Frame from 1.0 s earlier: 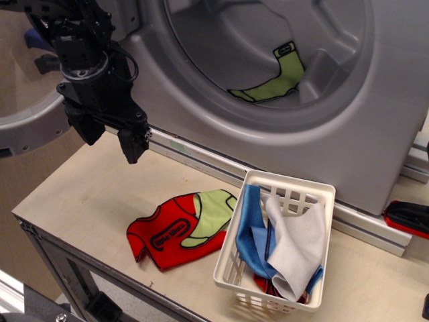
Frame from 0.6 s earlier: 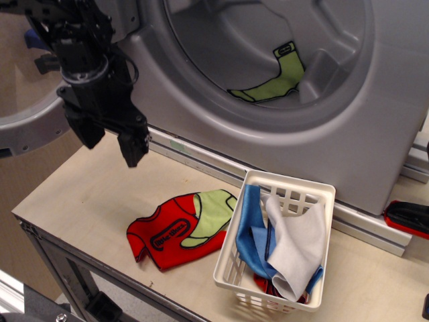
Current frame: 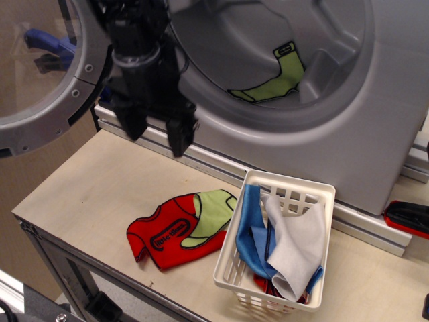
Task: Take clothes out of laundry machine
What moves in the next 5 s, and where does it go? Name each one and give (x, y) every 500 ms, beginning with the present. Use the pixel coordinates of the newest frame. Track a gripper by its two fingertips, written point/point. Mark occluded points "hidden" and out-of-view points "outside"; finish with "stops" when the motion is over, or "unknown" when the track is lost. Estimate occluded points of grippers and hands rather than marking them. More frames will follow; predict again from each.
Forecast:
green sock: (276, 79) (276, 79) (276, 79) (276, 79) (276, 78) (276, 76) (273, 81) (247, 91) (242, 127) (262, 170) (281, 213)
black gripper: (135, 139)/(178, 156) (190, 93)/(230, 117) (214, 80)/(248, 106) (236, 68)/(264, 94) (246, 73)/(271, 96) (250, 79)/(270, 95) (255, 98)/(261, 99) (231, 99)/(237, 101) (227, 134)/(233, 135) (250, 175)/(256, 178) (274, 217)/(278, 220)

